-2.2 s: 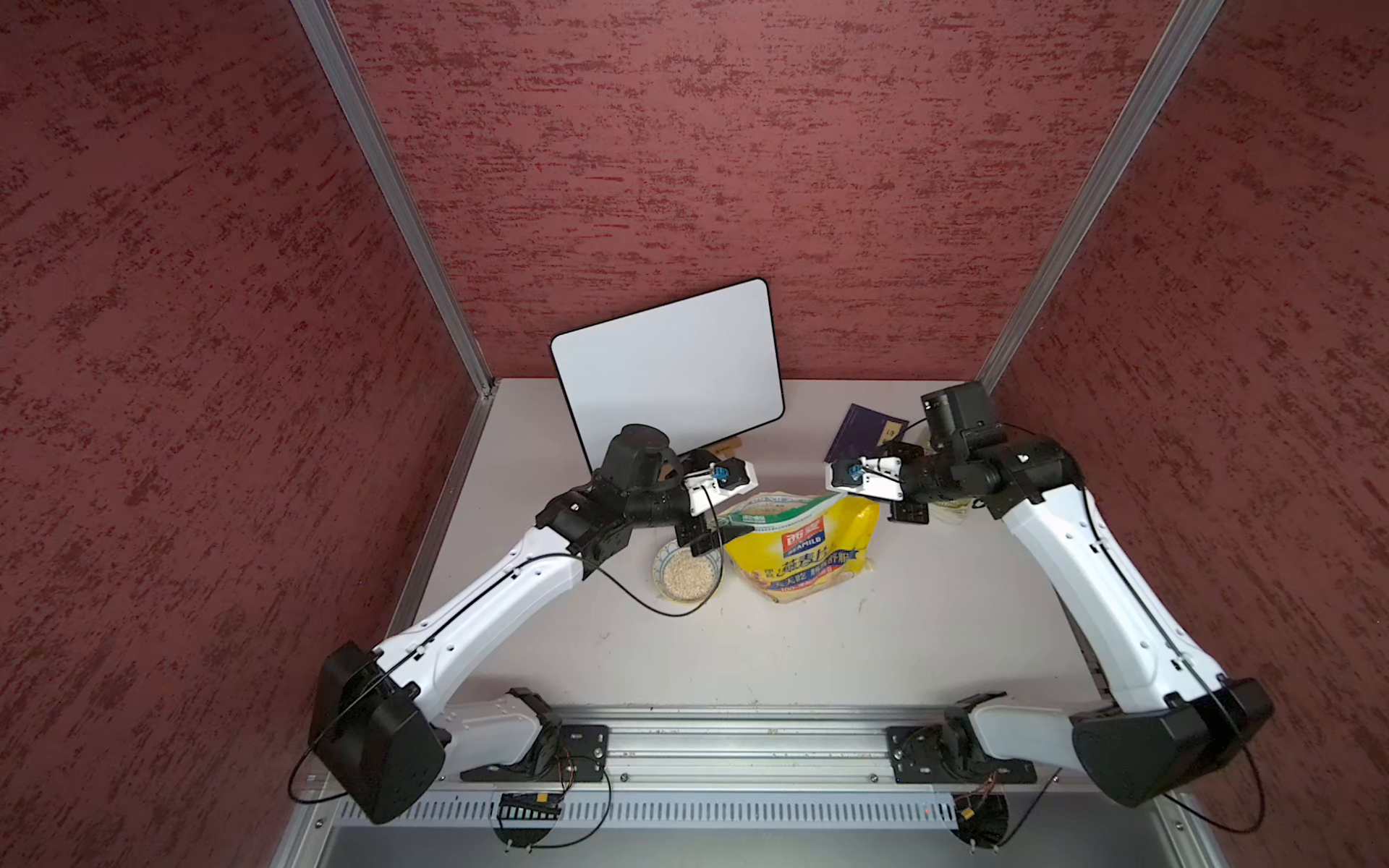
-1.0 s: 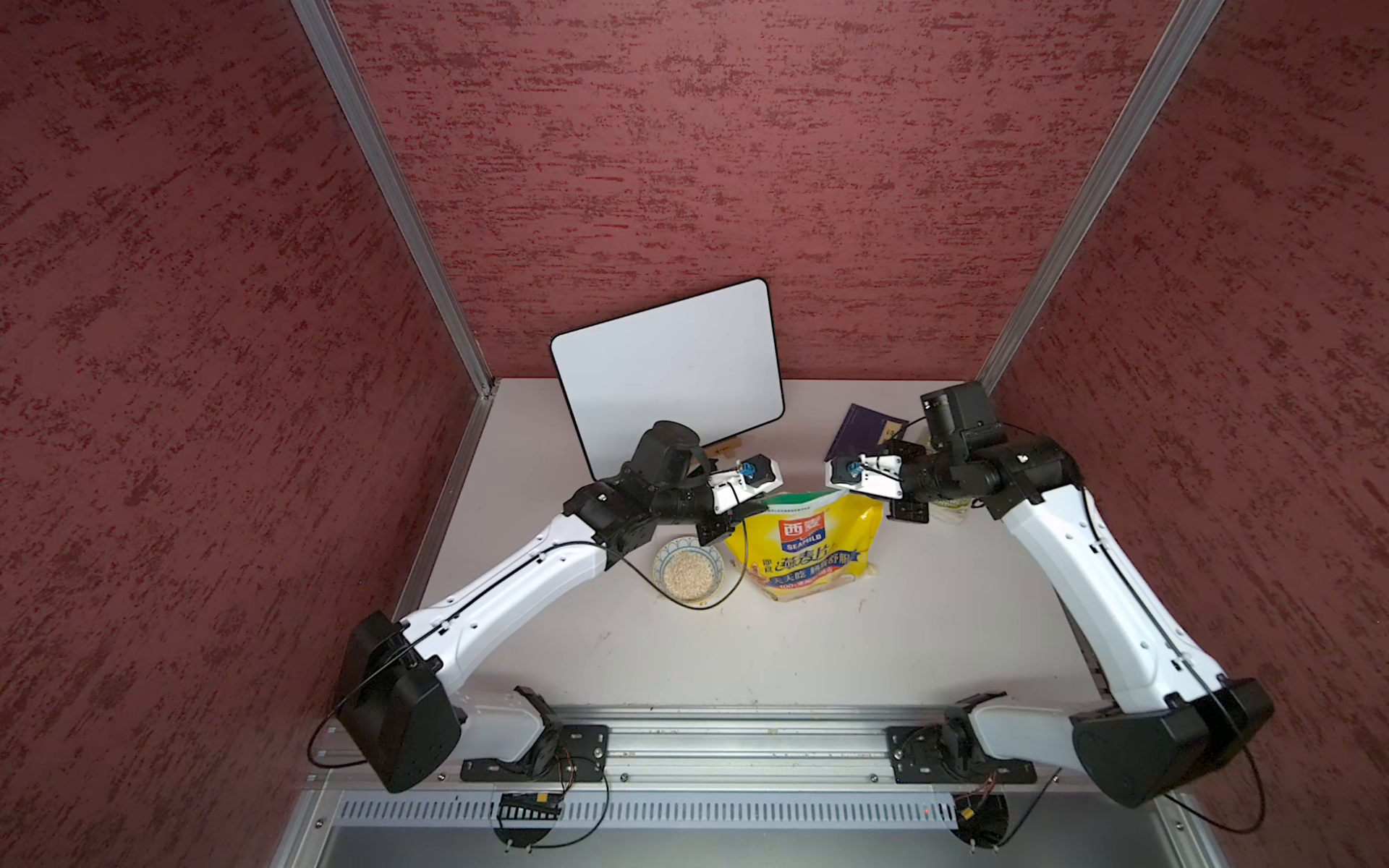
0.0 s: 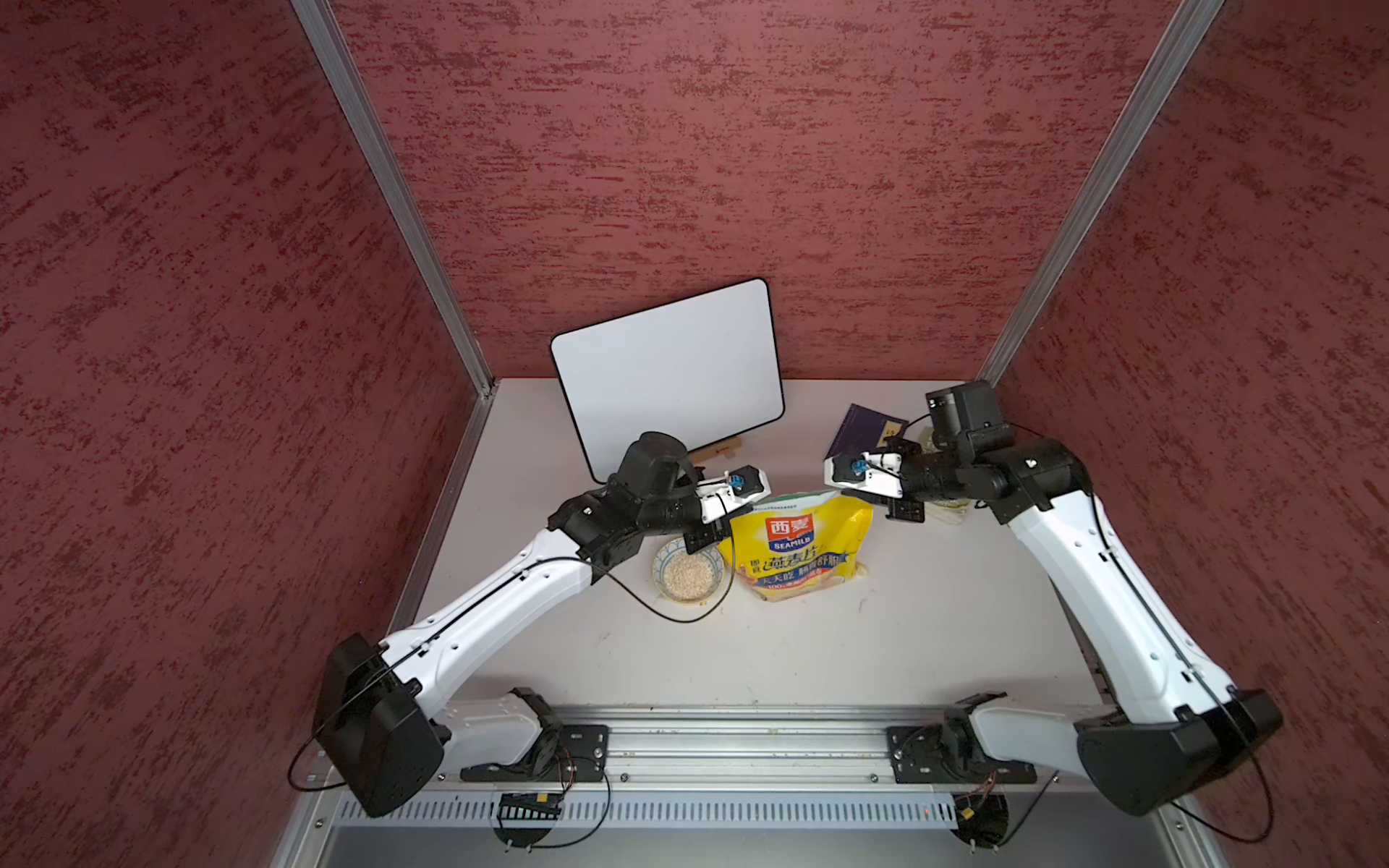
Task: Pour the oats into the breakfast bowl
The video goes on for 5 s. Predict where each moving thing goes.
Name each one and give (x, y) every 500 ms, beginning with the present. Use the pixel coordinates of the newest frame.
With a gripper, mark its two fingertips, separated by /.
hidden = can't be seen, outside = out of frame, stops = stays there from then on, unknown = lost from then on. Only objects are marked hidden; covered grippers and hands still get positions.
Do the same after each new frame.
robot's left gripper: (749, 507)/(750, 509) (749, 505)/(749, 508) (748, 506)/(748, 508) (747, 506)/(747, 509) (730, 501)/(736, 519) (731, 509)/(732, 511) (732, 507)/(733, 509) (718, 506)/(725, 522) (723, 515)/(724, 516) stops
robot's right gripper: (843, 493)/(842, 482) (797, 509)/(792, 476) (785, 497)/(784, 493) (780, 497)/(780, 496) (783, 500)/(783, 499) (771, 504)/(768, 488) (765, 505)/(765, 503) (771, 505)/(771, 504) (753, 509)/(752, 503) (751, 507)/(751, 506) (736, 509)/(736, 508)

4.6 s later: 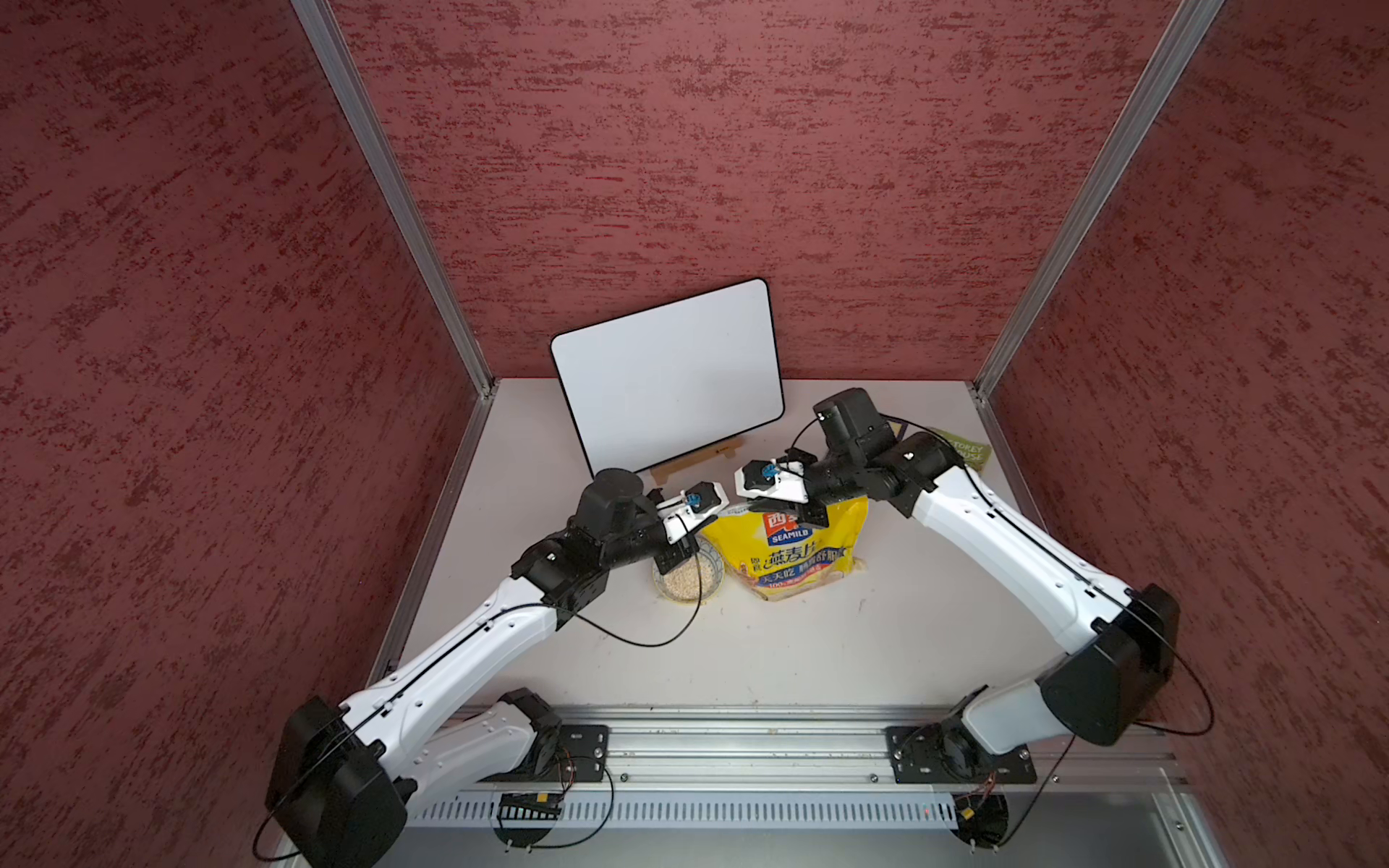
robot's left gripper: (714, 516)/(715, 517) (715, 517)/(715, 519) (716, 517)/(717, 519) (716, 518)/(716, 520) (718, 517)/(719, 518) (715, 516)/(716, 520) (713, 513)/(714, 515) (695, 470)/(720, 513) (529, 472)/(593, 471) (497, 531)/(555, 510) (518, 516)/(572, 503)
robot's right gripper: (750, 510)/(749, 503) (736, 509)/(736, 508) (754, 507)/(754, 506) (776, 501)/(775, 496) (791, 498)/(791, 497) (818, 486)/(818, 483) (834, 474)/(834, 474) (851, 471)/(871, 408) (924, 470)/(989, 451) (893, 517)/(948, 517) (876, 490)/(928, 488)

